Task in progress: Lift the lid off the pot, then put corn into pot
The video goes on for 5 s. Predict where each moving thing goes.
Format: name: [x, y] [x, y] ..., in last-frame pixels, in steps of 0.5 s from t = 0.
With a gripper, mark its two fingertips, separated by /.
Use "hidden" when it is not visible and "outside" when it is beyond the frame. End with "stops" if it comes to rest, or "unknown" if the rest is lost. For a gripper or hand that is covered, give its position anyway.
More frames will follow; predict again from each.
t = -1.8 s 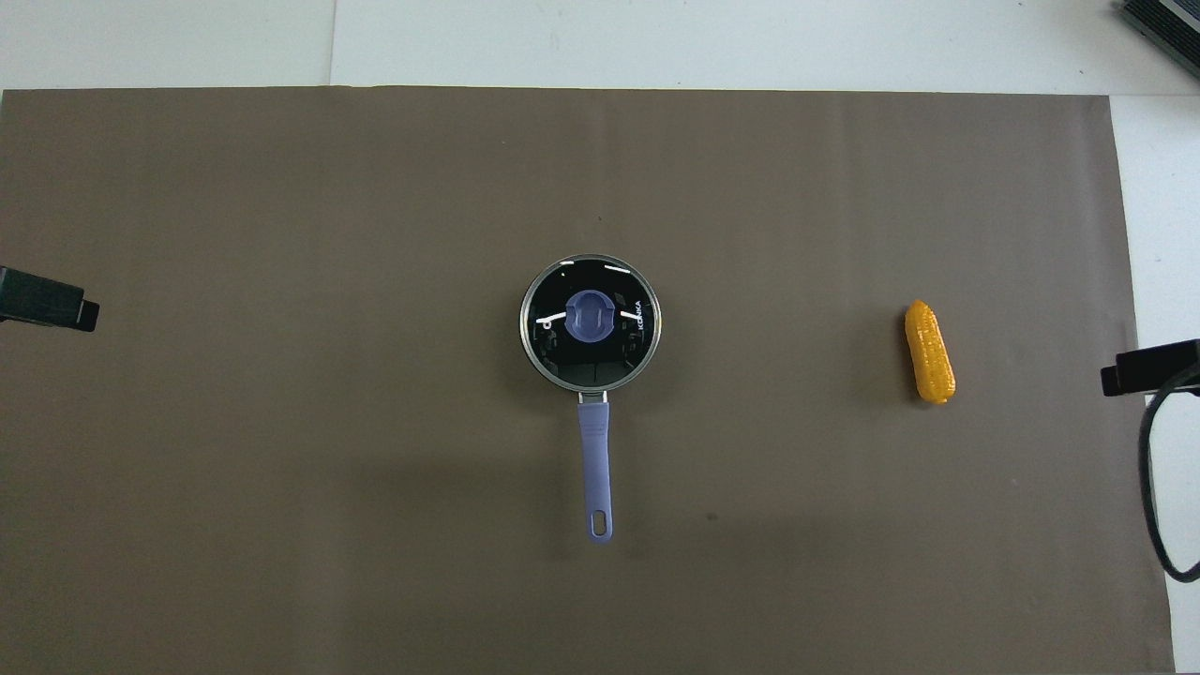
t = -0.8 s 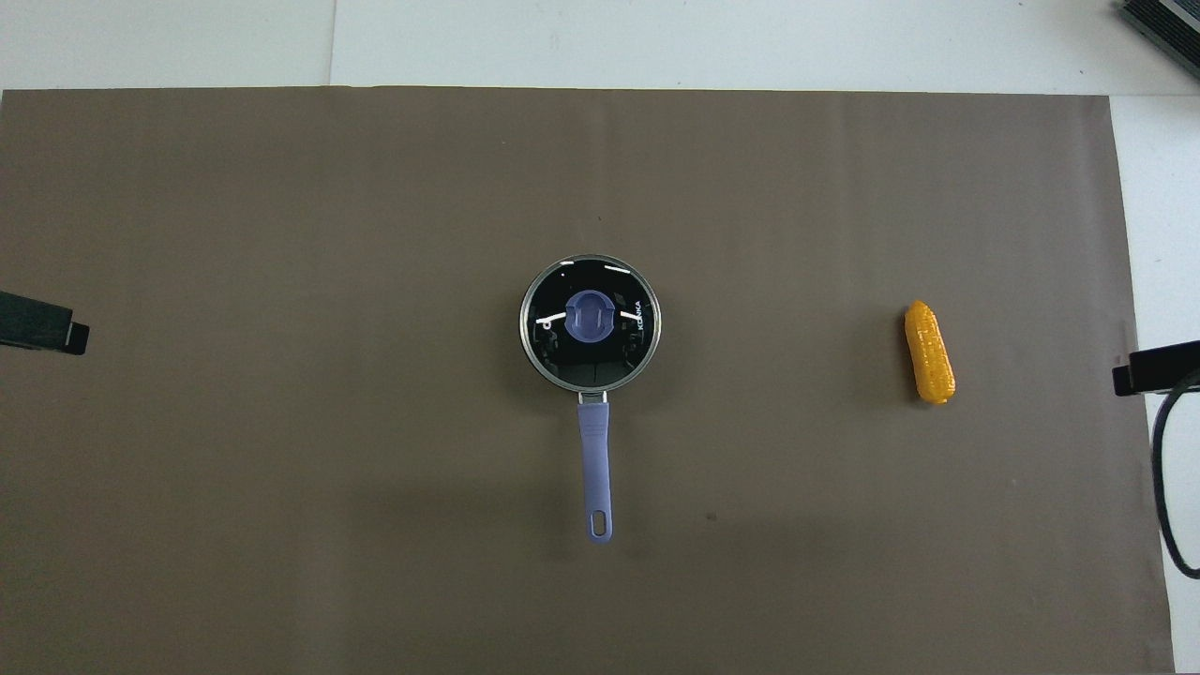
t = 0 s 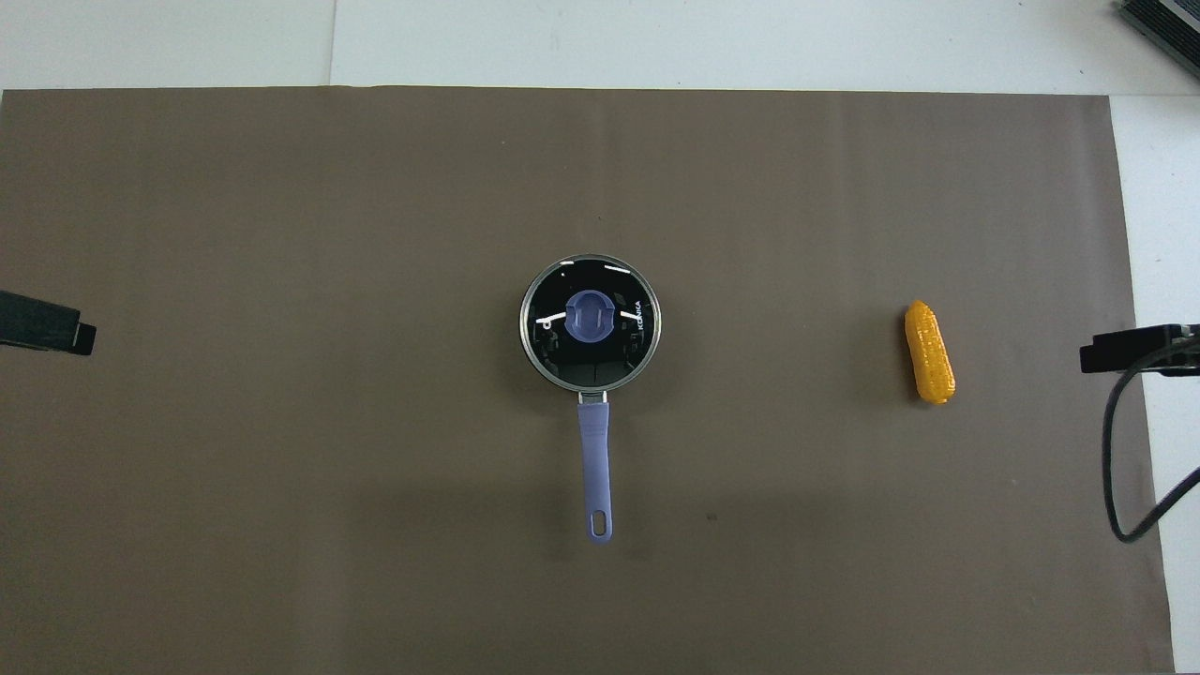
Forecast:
yellow corn cob: [930, 352] [930, 352] [930, 352] [930, 352] [930, 352] [930, 352] [955, 340] [991, 321] [1018, 308] [1015, 321] [1011, 335]
robot's left gripper: [76, 339]/outside [87, 340]/outside [207, 326]/[92, 311] [414, 317]/[311, 307] [545, 314]/[454, 311] [607, 322]/[528, 321] [631, 324]/[557, 322] [631, 313]/[562, 311] [614, 310]/[567, 309] [613, 309]/[565, 307] [605, 302]/[555, 300]
robot's right gripper: [1198, 361]/[1092, 360] [1120, 342]/[1026, 341] [996, 306]/[922, 307] [977, 354]/[909, 353] [963, 349]/[898, 348] [946, 352]/[906, 353] [953, 311]/[925, 312] [1011, 300]/[979, 296] [1029, 309]/[995, 305] [1027, 324]/[993, 319] [1023, 334]/[988, 330]

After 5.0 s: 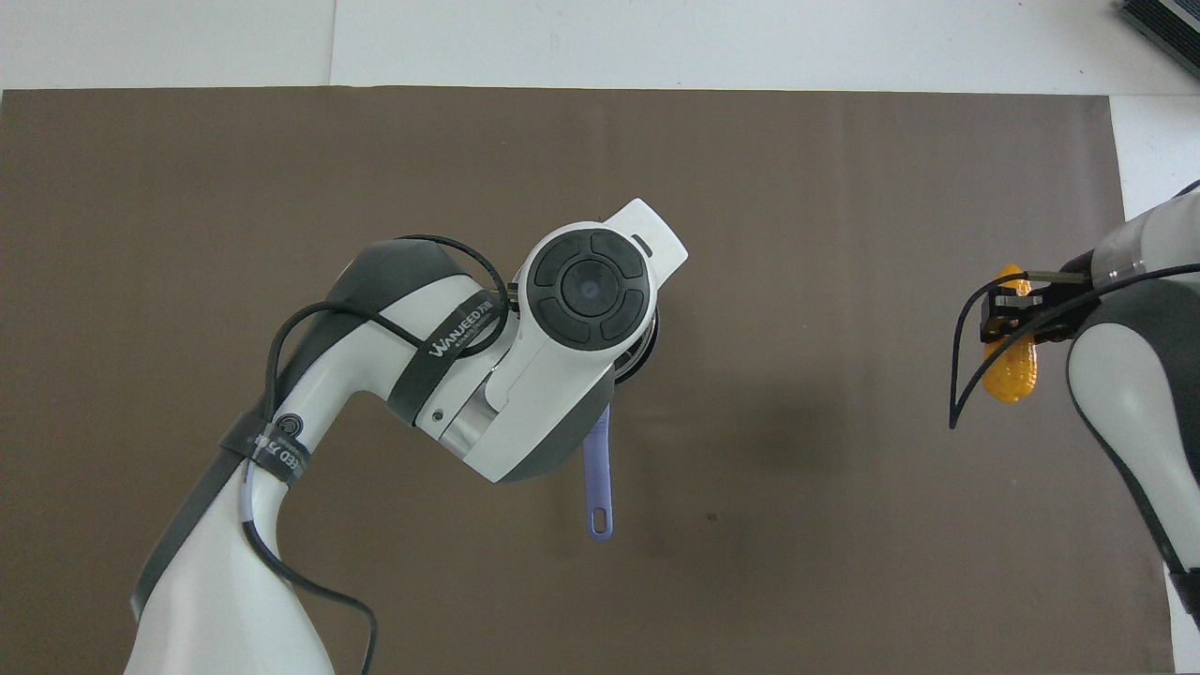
glass lid with blue knob: hidden hidden [395, 291] [288, 303] [228, 319] [225, 334] [232, 341] stops
yellow corn cob: [1011, 336] [908, 338] [780, 325] [659, 307] [601, 317] [593, 328] stops
robot's left gripper: [605, 302]/[554, 300] [528, 290]/[476, 287] [409, 274]/[361, 268] [287, 296]/[241, 287] [225, 308]/[180, 301] [232, 327]/[188, 321] [236, 333]/[193, 327] [241, 331]/[190, 323] [220, 300]/[146, 288] [158, 292]/[66, 270] [100, 303]/outside
robot's right gripper: [1023, 335]/[987, 331] [934, 350]/[899, 342] [787, 335]/[758, 320] [659, 304]/[635, 285] [606, 328]/[583, 311] [605, 335]/[580, 323] [609, 335]/[582, 328] [615, 330]/[563, 318] [650, 293]/[581, 271] [779, 277]/[708, 246] [940, 296]/[851, 276]

